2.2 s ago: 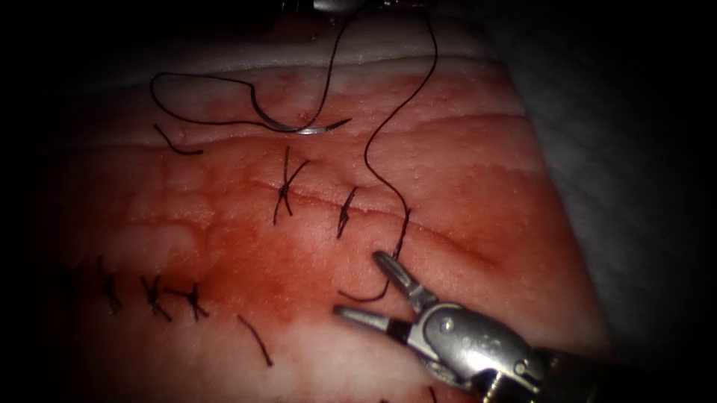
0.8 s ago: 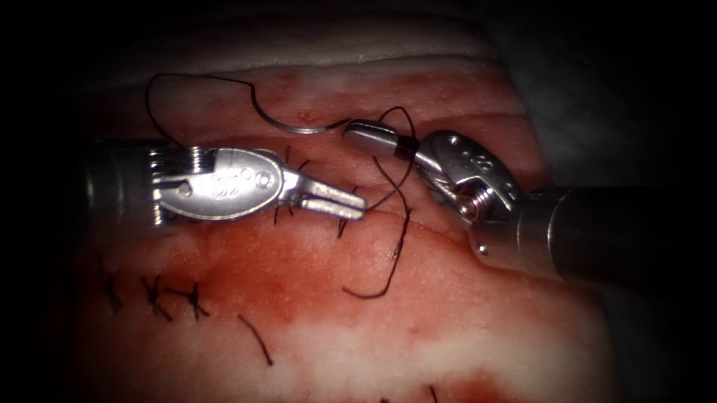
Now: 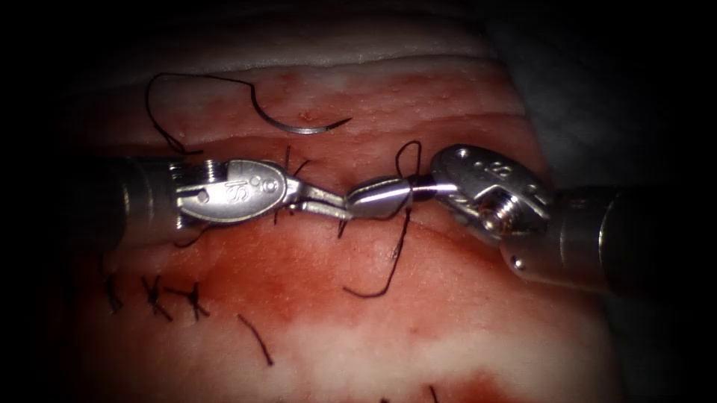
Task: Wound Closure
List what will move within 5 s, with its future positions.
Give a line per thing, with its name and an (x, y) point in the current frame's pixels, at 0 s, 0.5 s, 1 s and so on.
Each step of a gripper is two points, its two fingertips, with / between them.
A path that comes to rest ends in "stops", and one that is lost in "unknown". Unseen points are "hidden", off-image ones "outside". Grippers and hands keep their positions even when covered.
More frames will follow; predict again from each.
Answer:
long black suture thread: (288, 182) (285, 185) (280, 188) (275, 192) (270, 199) (265, 222) (261, 244) (258, 257) (258, 257) (257, 257) (266, 245)
black suture tail: (372, 291) (372, 290) (380, 280) (387, 271) (396, 258) (409, 234) (422, 210) (432, 184) (432, 165) (431, 163) (440, 167)
left gripper: (354, 205)/(351, 216) (355, 216)/(352, 227) (344, 228)/(341, 240) (333, 241)/(329, 252) (324, 251)/(320, 262) outside outside outside outside outside outside
right gripper: (347, 208)/(347, 198) (335, 270)/(330, 262) (342, 271)/(338, 262) (349, 272)/(345, 263) (359, 268)/(354, 258) (377, 241)/(373, 231) (395, 214)/(391, 205) (404, 186)/(402, 178) (400, 166)/(399, 157) (398, 165)/(396, 143) (412, 167)/(409, 121)

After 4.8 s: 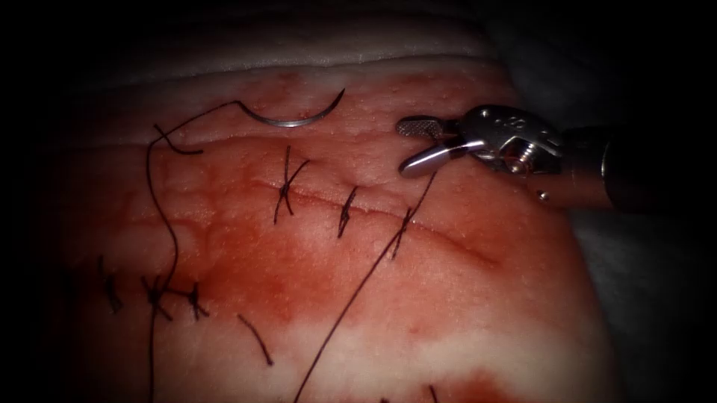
long black suture thread: (255, 257) (281, 227) (314, 190) (313, 168) (308, 175) (304, 182) (313, 199) (326, 208) (333, 208) (325, 209) (321, 209)
black suture tail: (435, 167) (447, 168) (457, 167) (459, 163) (458, 166) (457, 170) (459, 170) (462, 172) (462, 172) (462, 172) (455, 168)
left gripper: outside outside (462, 214)/(451, 229) (511, 132)/(503, 146) (470, 133)/(463, 146) (428, 134)/(423, 146) (408, 170)/(404, 180) (435, 197)/(430, 207) (449, 200)/(446, 209) (448, 207)/(445, 217) (443, 210)/(439, 220)
right gripper: (400, 170)/(397, 127) (429, 162)/(428, 112) (434, 178)/(436, 116) (357, 179)/(360, 169) (374, 156)/(377, 147) (390, 133)/(394, 124) (411, 138)/(416, 130) (434, 157)/(439, 150) (465, 163)/(486, 150) (442, 168)/(465, 157) (440, 160)/(450, 154)

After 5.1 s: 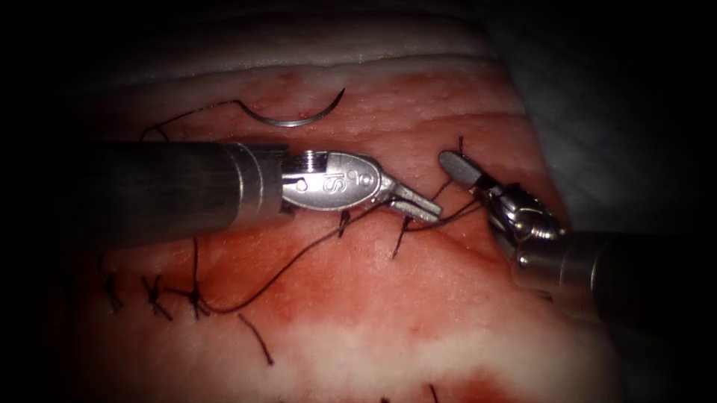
long black suture thread: (320, 209) (305, 188) (297, 143) (292, 122) (291, 120) (293, 128) (293, 133) (292, 134) (285, 132) stops
black suture tail: (454, 167) (447, 181) (427, 236) (412, 261) (400, 268) (390, 284) (388, 293) stops
left gripper: (441, 210)/(437, 221) (403, 138)/(399, 147) (430, 45)/(426, 51) outside outside outside outside outside outside outside outside
right gripper: (440, 158)/(447, 153) (432, 174)/(439, 168) (410, 230)/(417, 221) (391, 256)/(398, 246) (379, 261)/(386, 253) (358, 287)/(387, 261) (378, 277)/(419, 236) (416, 230)/(455, 189) (395, 204)/(433, 170) (371, 191)/(409, 158) (352, 183)/(390, 151)

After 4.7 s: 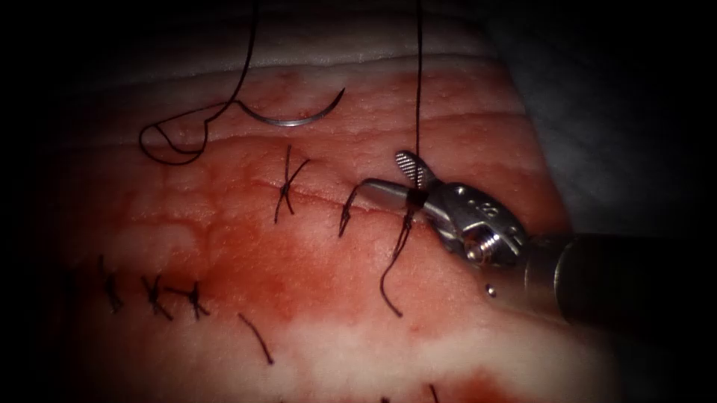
long black suture thread: (280, 130) (280, 130) (289, 130) (297, 125) (305, 120) (311, 121) (314, 131) (288, 145) (297, 109) stops
left gripper: outside outside outside outside outside (439, 44)/(435, 71) (367, 39)/(361, 115) (294, 69)/(274, 154) (266, 111)/(250, 181) (215, 106)/(208, 152) (230, 143)/(227, 207)
right gripper: (361, 186)/(399, 153) (346, 181)/(384, 149) (374, 158)/(381, 150) (469, 164)/(485, 152) (563, 171)/(589, 153) (611, 178)/(644, 156) (588, 186)/(625, 159) (563, 190)/(599, 158) (506, 193)/(544, 156) (497, 193)/(536, 154) (506, 198)/(544, 158)

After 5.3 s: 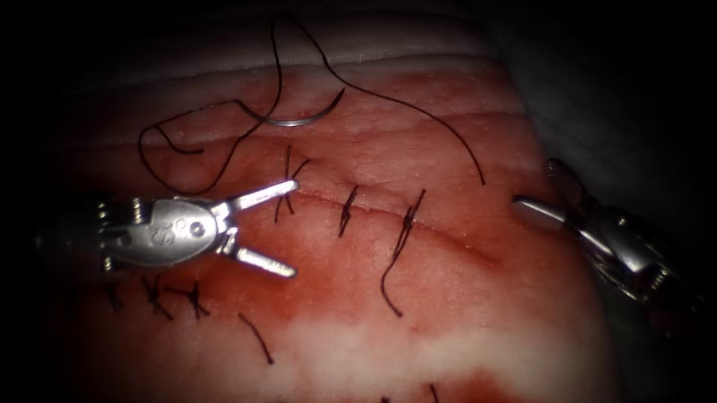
black suture tail: (388, 292) (388, 292) (386, 292) (383, 291) (378, 282) (373, 274) (371, 272) (374, 275) (375, 278) (376, 278) (383, 278)
left gripper: (297, 185)/(295, 273) (367, 243)/(351, 310) (407, 288)/(389, 328) (403, 307)/(399, 316) (405, 294)/(400, 307) (407, 280)/(402, 297) (406, 280)/(394, 310) (373, 261)/(330, 355) (391, 272)/(369, 317) (395, 281)/(389, 294) (404, 278)/(398, 290)
right gripper: (514, 200)/(552, 161) (516, 205)/(553, 165) (516, 209)/(553, 168) (503, 215)/(538, 173) (439, 233)/(469, 184) (375, 251)/(400, 195) (353, 259)/(376, 200) (374, 266)/(398, 208) (427, 291)/(453, 232) (407, 287)/(433, 228) (364, 264)/(389, 204)

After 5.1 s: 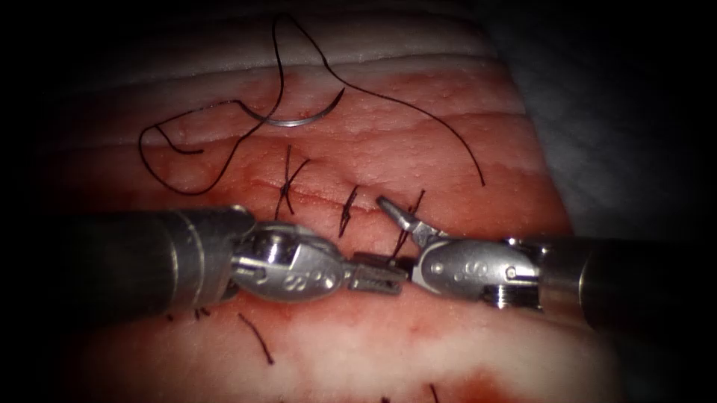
black suture tail: (384, 278) (385, 281) (386, 284) (385, 287) (313, 300) (255, 289) (258, 291) (260, 286) stops
left gripper: (406, 276)/(400, 290) (405, 286)/(401, 297) (404, 292)/(400, 303) (402, 296)/(398, 306) (323, 320)/(320, 331) (265, 302)/(257, 328) (252, 270)/(236, 315) (239, 206)/(212, 293) (233, 111)/(222, 188) (255, 50)/(257, 105) (308, 66)/(315, 97)
right gripper: (354, 259)/(380, 199) (343, 246)/(365, 188) (343, 245)/(365, 189) (349, 219)/(358, 197) (372, 262)/(399, 213) (442, 288)/(476, 225) (445, 286)/(478, 223) (446, 289)/(479, 227) (449, 291)/(482, 229) (449, 294)/(482, 234) (446, 297)/(479, 237)

